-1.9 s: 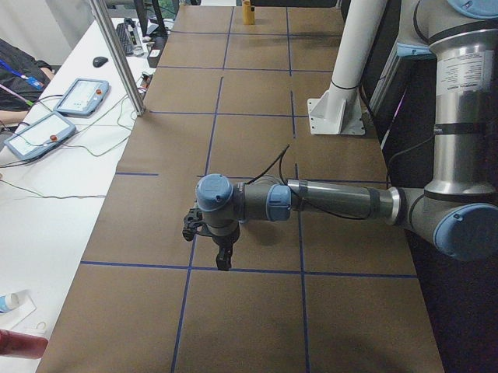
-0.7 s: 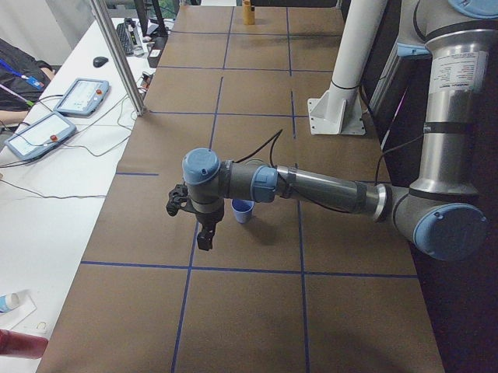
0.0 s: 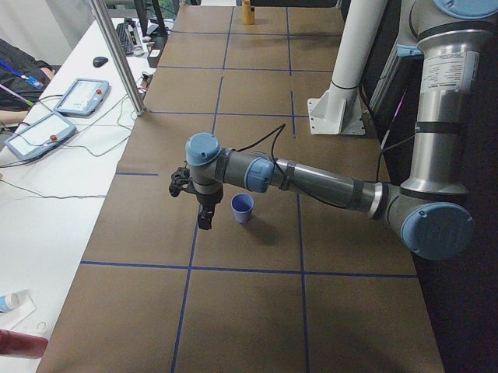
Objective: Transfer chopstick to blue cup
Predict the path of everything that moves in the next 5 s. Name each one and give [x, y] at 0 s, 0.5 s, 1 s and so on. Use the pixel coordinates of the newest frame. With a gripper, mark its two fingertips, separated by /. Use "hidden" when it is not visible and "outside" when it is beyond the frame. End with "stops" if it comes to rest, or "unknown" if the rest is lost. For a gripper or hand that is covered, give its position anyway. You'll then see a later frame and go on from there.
blue cup: [243, 208] [243, 208] [243, 208] [242, 206] [241, 203] [241, 200] [241, 176] [242, 145] [243, 114] [243, 107] [244, 107]
left gripper: [203, 229]/[207, 228] [219, 229]/[222, 223] [234, 228]/[237, 219] [237, 223]/[240, 215] [236, 218]/[239, 210] [235, 212]/[238, 206] [238, 185]/[240, 179] [241, 152]/[243, 146] [245, 119]/[245, 113] [243, 116]/[243, 110] [239, 122]/[239, 117]

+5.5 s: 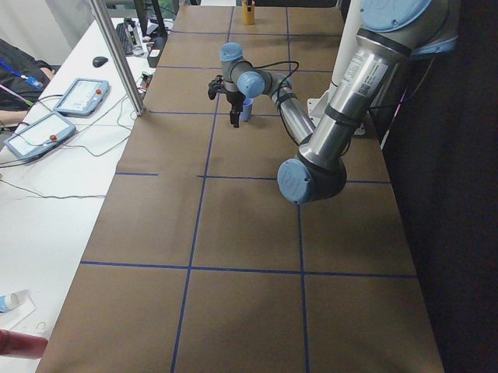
left gripper: [236, 127]/[235, 124] [218, 194]/[221, 190] [201, 255]/[208, 252] [200, 257]/[207, 254] [199, 260]/[207, 256] [201, 259]/[209, 256] [203, 258]/[211, 255] [205, 257]/[212, 254] stops

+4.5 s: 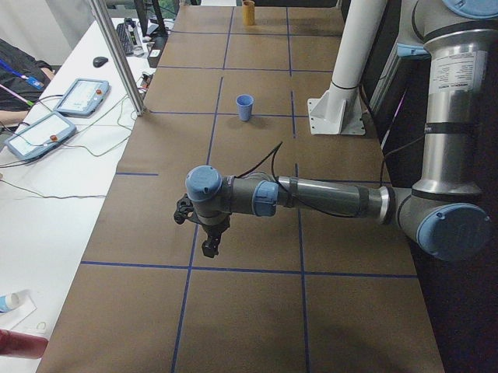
pink chopstick: hidden hidden hidden hidden hidden [235, 20] [239, 44] [241, 64] [240, 78] [239, 91] [240, 94]
left gripper: [208, 257]/[215, 254] [208, 257]/[215, 254] [208, 257]/[215, 254] [208, 257]/[215, 254] [214, 264]/[220, 261] [220, 271]/[226, 268] [222, 274]/[228, 270] stops
right gripper: outside outside outside outside outside outside outside [229, 47]/[231, 47] [229, 61]/[231, 61] [229, 75]/[230, 74] [230, 79]/[232, 78]

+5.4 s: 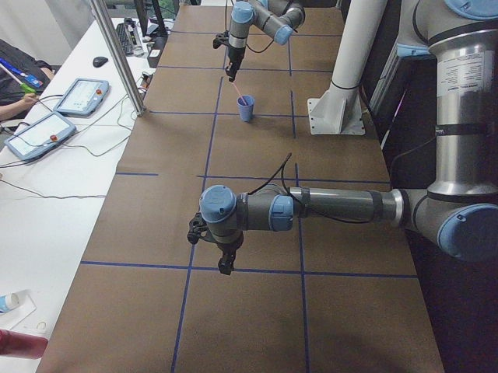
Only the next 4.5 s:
left gripper: [224, 274]/[230, 270] [224, 275]/[230, 271] [225, 276]/[230, 272] [226, 278]/[231, 274] [225, 280]/[229, 277] [222, 283]/[227, 280] stops
right gripper: [230, 82]/[233, 80] [225, 82]/[227, 79] [222, 62]/[224, 58] [220, 39]/[222, 36] [229, 26]/[231, 24] [243, 17]/[244, 15] [254, 10]/[255, 9] stops

